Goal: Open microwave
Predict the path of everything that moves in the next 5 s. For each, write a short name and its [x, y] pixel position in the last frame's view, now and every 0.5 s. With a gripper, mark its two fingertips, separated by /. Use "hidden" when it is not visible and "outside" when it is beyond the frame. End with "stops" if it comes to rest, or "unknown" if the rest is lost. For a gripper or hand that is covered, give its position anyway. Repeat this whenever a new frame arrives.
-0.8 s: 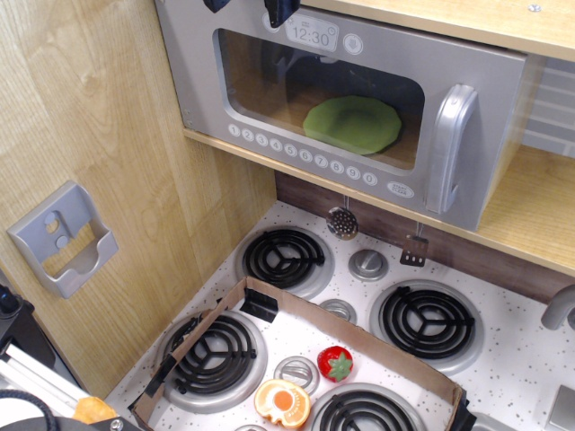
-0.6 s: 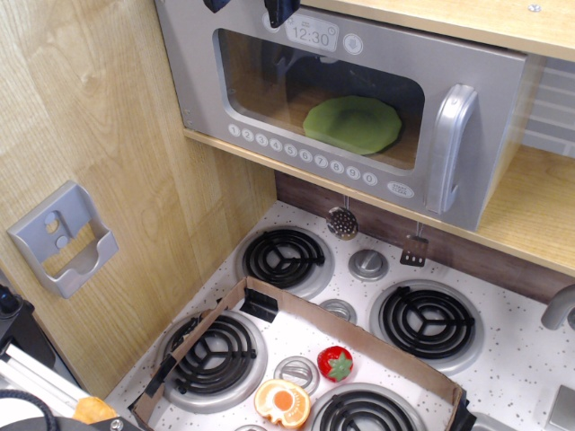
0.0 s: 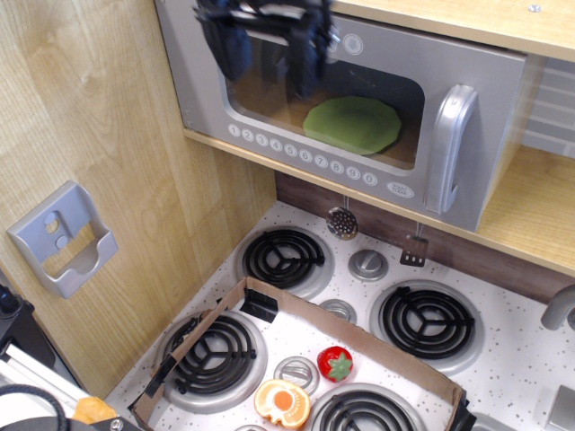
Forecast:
grey microwave door: [334, 106] [334, 106] [334, 106] [334, 106] [334, 106] [334, 106] [323, 120] [312, 132] stops
black robot gripper: [233, 80]/[304, 98] [266, 143]/[347, 164] [332, 168]/[413, 188] [378, 151]/[458, 170] [397, 149]/[465, 165] [415, 153]/[457, 164] [391, 187]/[428, 195] [365, 229]/[426, 241] [468, 249]/[533, 267] [549, 213]/[573, 233] [484, 187]/[532, 207]

